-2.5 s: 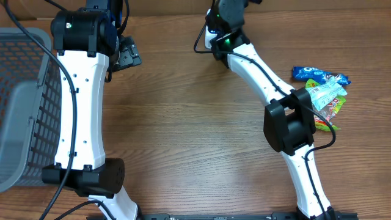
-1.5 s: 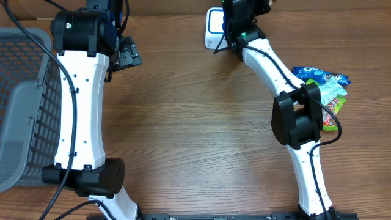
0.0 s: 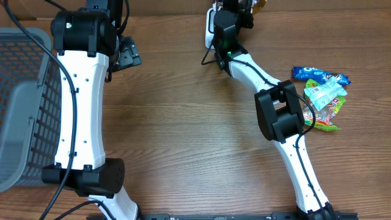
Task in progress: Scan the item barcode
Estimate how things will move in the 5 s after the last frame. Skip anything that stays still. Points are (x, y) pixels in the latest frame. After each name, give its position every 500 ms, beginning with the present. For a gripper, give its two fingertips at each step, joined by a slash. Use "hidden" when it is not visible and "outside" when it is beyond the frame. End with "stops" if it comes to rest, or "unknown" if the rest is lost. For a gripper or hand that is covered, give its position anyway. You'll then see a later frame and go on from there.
brown and clear snack bag: (242, 0) (237, 0) (223, 3) (218, 5) (228, 11) (292, 38) (354, 82) (357, 98) (360, 113) stops
robot's right gripper: outside (245, 0)/(245, 0) (231, 12)/(231, 12) (230, 10)/(230, 10) (229, 24)/(229, 24) (316, 54)/(317, 54) (346, 103)/(351, 108) (334, 92)/(356, 112) (318, 69)/(352, 88) (323, 101)/(361, 115) (332, 75)/(375, 83)

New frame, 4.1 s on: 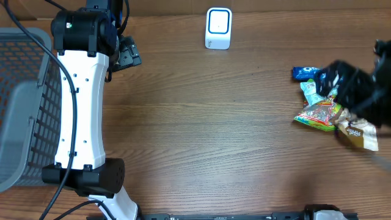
robot's left gripper: (91, 72)/(127, 60) (91, 72)/(127, 60) (91, 72)/(127, 60) (91, 72)/(127, 60) (91, 72)/(127, 60) (91, 72)/(127, 60) (91, 73)/(127, 61) (105, 58)/(139, 49) (103, 90)/(141, 91) (112, 122)/(147, 124) (112, 128)/(145, 129)
robot's right gripper: (315, 77)/(351, 94) (328, 100)/(368, 116) (328, 80)/(369, 86) (301, 114)/(334, 116) (296, 121)/(326, 123) (293, 122)/(323, 122) stops

